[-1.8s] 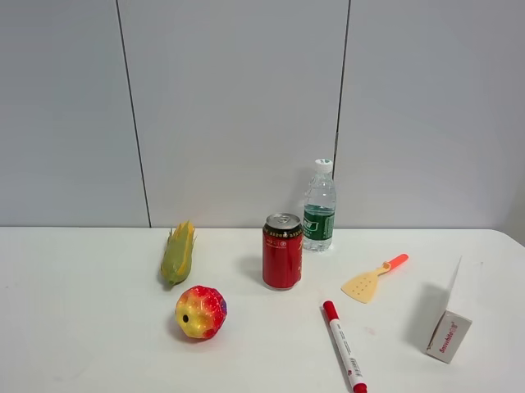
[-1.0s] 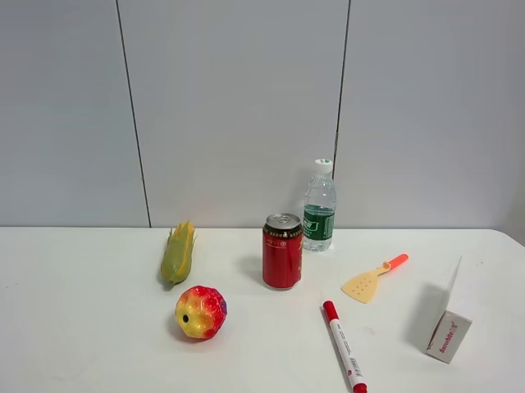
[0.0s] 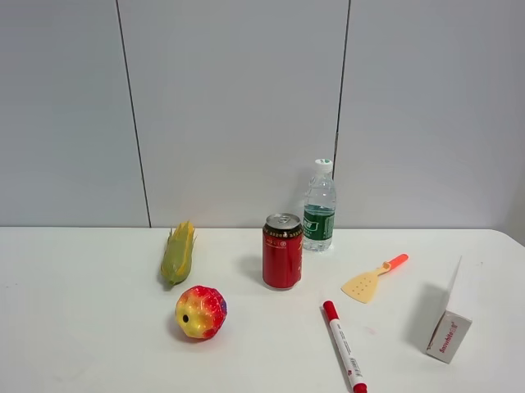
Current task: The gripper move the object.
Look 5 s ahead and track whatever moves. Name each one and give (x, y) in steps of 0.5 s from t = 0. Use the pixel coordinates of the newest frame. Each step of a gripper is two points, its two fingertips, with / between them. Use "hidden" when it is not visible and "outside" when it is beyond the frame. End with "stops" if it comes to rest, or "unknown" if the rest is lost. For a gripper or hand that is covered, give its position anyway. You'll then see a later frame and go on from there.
black robot gripper: outside outside (29, 0)/(82, 8) (214, 88)/(274, 99) (286, 219)/(365, 228) (291, 283)/(376, 282) (297, 307)/(384, 306) (295, 325)/(382, 329) (293, 343)/(378, 353) (291, 345)/(374, 356) (290, 333)/(371, 344)

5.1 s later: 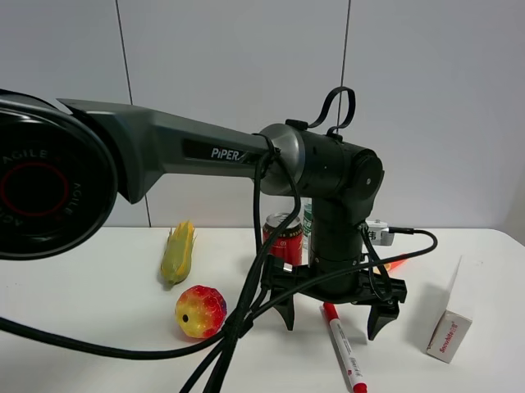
white marker with red cap: (345, 347) (345, 347) (345, 347) (331, 349) (332, 244) (333, 134) (314, 50) (184, 95) (106, 141) (104, 187) (102, 233)
black robot gripper: (290, 330)/(371, 340) (287, 335)/(366, 348) (285, 335)/(364, 347) (310, 339)/(341, 346) (319, 234)/(343, 238) (327, 125)/(346, 126) (313, 41)/(329, 40) (185, 89)/(200, 91) (107, 136)/(121, 139) (104, 182)/(117, 185) (102, 228)/(114, 230)

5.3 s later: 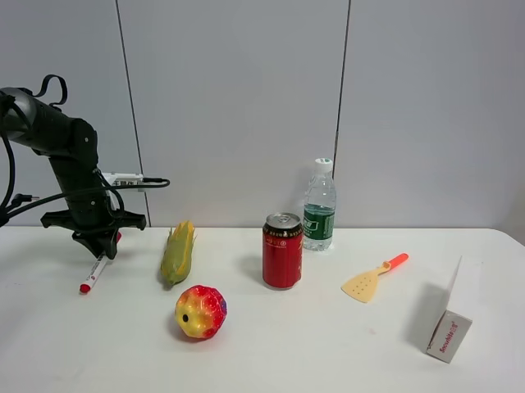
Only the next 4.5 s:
white marker with red cap: (101, 263) (104, 264) (111, 266) (111, 266) (110, 266) (111, 266) stops
black robot gripper: (101, 257)/(112, 259) (99, 257)/(116, 257) (88, 255)/(123, 256) (37, 154)/(77, 158) (0, 75)/(40, 81) outside outside outside outside outside

